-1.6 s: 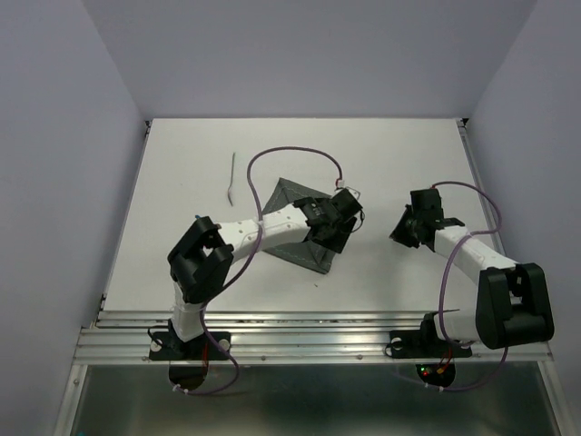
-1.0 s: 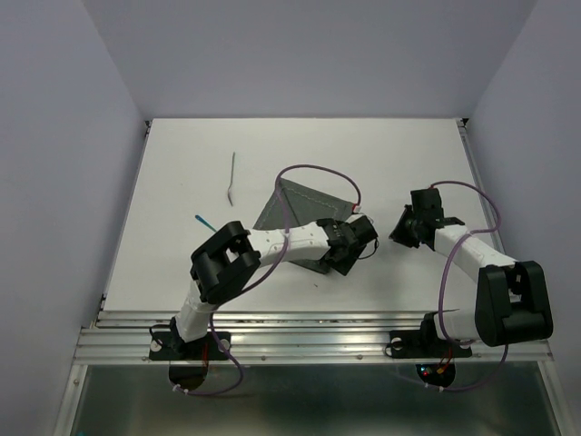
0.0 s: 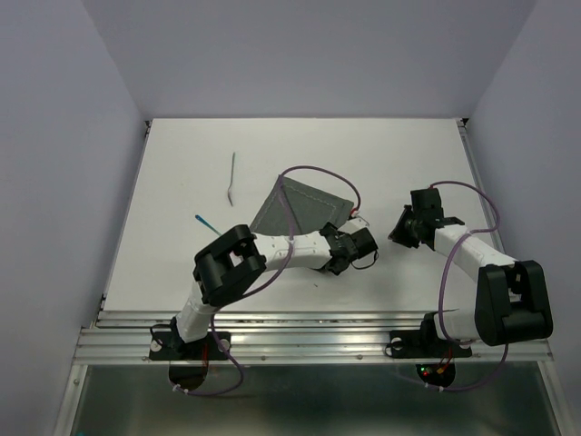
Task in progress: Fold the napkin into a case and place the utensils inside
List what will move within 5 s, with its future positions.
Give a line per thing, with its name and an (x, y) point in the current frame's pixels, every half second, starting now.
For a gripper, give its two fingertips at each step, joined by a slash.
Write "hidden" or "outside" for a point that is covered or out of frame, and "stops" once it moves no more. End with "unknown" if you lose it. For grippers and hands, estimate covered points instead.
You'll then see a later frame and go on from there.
dark gray cloth napkin: (300, 223) (298, 219) (295, 215) (292, 208) (291, 207) (300, 213) (303, 217) (302, 217) (301, 218) (318, 216) (341, 213)
robot's left gripper: (314, 250)/(329, 262) (313, 255)/(324, 266) (308, 251)/(317, 261) (305, 249)/(308, 253) (310, 245)/(310, 245) (326, 248)/(326, 248) (327, 250)/(327, 250) (325, 251)/(325, 251) (324, 250)/(324, 250) (326, 243)/(326, 243) (341, 225)/(341, 225)
robot's right gripper: (391, 236)/(394, 238) (389, 236)/(392, 238) (388, 236)/(391, 238) (388, 236)/(391, 238) (375, 232)/(385, 238) (348, 217)/(360, 230) (338, 210)/(345, 220) (336, 207)/(340, 214) (336, 210)/(336, 210) (345, 203)/(345, 203) (362, 173)/(362, 173)

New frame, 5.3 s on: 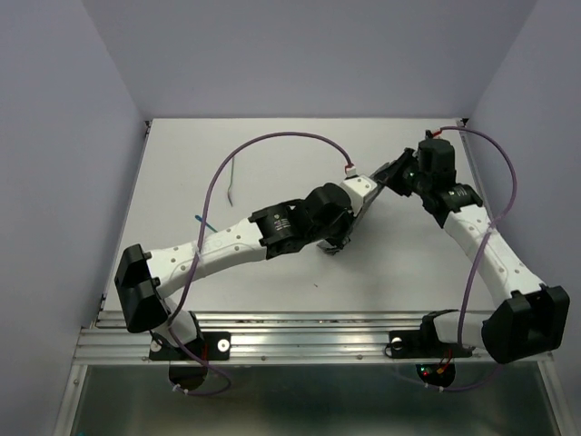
dark gray cloth napkin: (354, 211) (393, 232) (419, 240) (383, 230) (362, 225) (354, 225) (347, 229) stops
robot's left gripper: (351, 229)/(352, 229) (383, 255)/(383, 255) (413, 275)/(413, 275) (354, 224)/(354, 224) (331, 229)/(331, 230) (323, 243)/(323, 243) (315, 253)/(317, 254) (300, 256)/(315, 260) (307, 213)/(318, 215) (310, 257)/(310, 257) (311, 265)/(311, 265)
robot's right gripper: (379, 173)/(379, 173) (420, 194)/(420, 194) (447, 201)/(447, 201) (380, 182)/(380, 182) (337, 183)/(337, 183) (325, 192)/(325, 192) (310, 200)/(313, 200) (297, 188)/(309, 189) (351, 173)/(357, 174) (358, 219)/(359, 219) (383, 215)/(384, 216)

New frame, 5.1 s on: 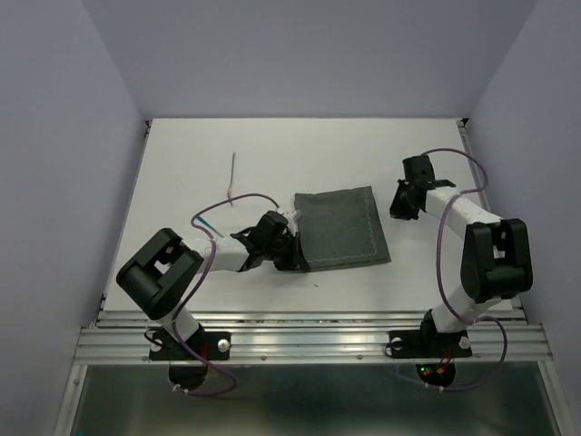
dark gray cloth napkin: (342, 229) (337, 229) (336, 229) (336, 228) (335, 228) (336, 228) (332, 231) (320, 236) (309, 241) (302, 244) (302, 242)
robot's left gripper: (309, 269)/(309, 269) (308, 264)/(308, 264) (302, 195)/(302, 195) (294, 206)/(294, 206) (293, 206)/(293, 206) (295, 197)/(295, 197) (294, 201)/(294, 201) (284, 198)/(284, 198) (308, 195)/(308, 195) (335, 217)/(335, 217) (333, 217)/(333, 217)
robot's right gripper: (390, 215)/(391, 216) (375, 223)/(375, 223) (374, 185)/(374, 185) (363, 187)/(363, 187) (364, 188)/(364, 188) (356, 184)/(356, 184) (355, 193)/(355, 193) (344, 216)/(344, 216) (361, 189)/(368, 192) (350, 214)/(360, 219) (344, 218)/(355, 224)

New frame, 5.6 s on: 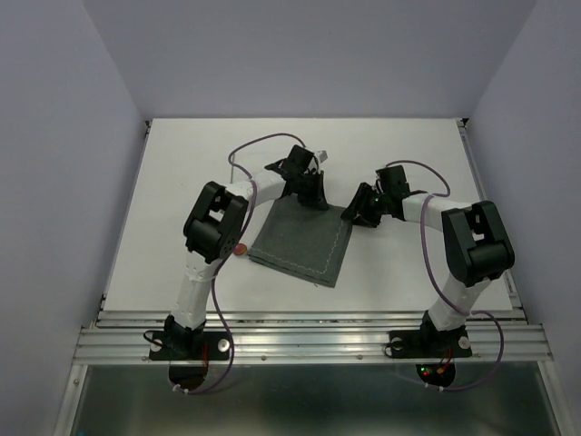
robot's left gripper: (327, 208)/(327, 208) (329, 208)/(329, 208) (330, 208)/(330, 208) (329, 207)/(329, 207) (329, 206)/(329, 206) (329, 207)/(329, 207) (314, 204)/(314, 204) stops
robot's right gripper: (343, 215)/(353, 222) (342, 213)/(353, 219) (344, 211)/(347, 213) (340, 211)/(340, 211) (328, 204)/(328, 204) (325, 203)/(325, 203) (325, 203)/(325, 203) (325, 205)/(326, 205) (325, 205)/(325, 205) (321, 201)/(321, 201) (314, 198)/(314, 198)

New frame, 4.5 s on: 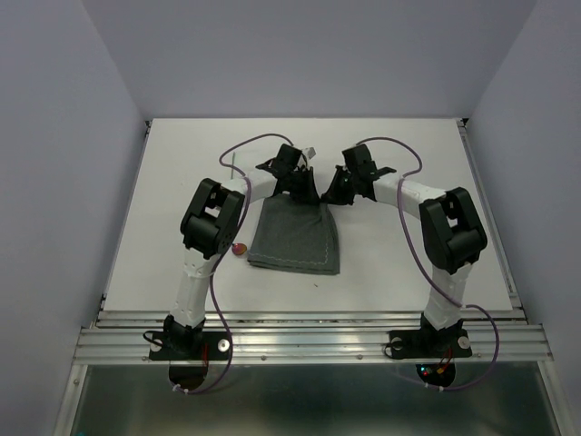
robot's left gripper: (320, 203)/(320, 203) (315, 202)/(315, 202) (306, 207)/(306, 207) (312, 222)/(312, 222) (313, 222)/(313, 222) (313, 214)/(313, 214) stops
robot's right gripper: (321, 201)/(321, 201) (314, 198)/(314, 198) (315, 201)/(315, 201) (316, 201)/(316, 201) (316, 200)/(316, 200) (316, 200)/(316, 200) (316, 200)/(316, 200) (316, 198)/(316, 198) (314, 197)/(314, 197) stops

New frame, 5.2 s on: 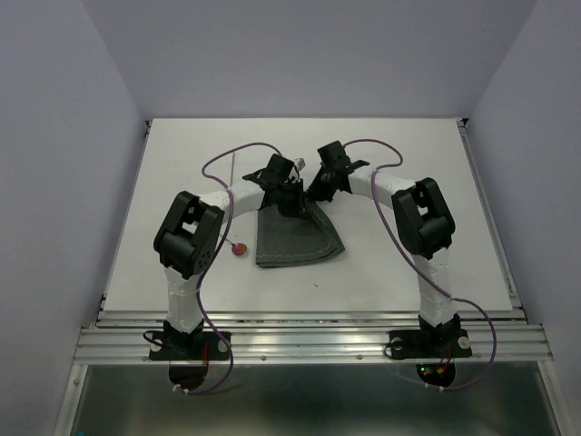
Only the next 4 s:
robot's left gripper: (309, 216)/(309, 216) (290, 221)/(290, 221) (294, 220)/(294, 220) (296, 219)/(296, 219) (298, 220)/(298, 220) (299, 220)/(299, 220) (298, 220)/(298, 220) (299, 215)/(309, 212) (309, 217)/(321, 211)

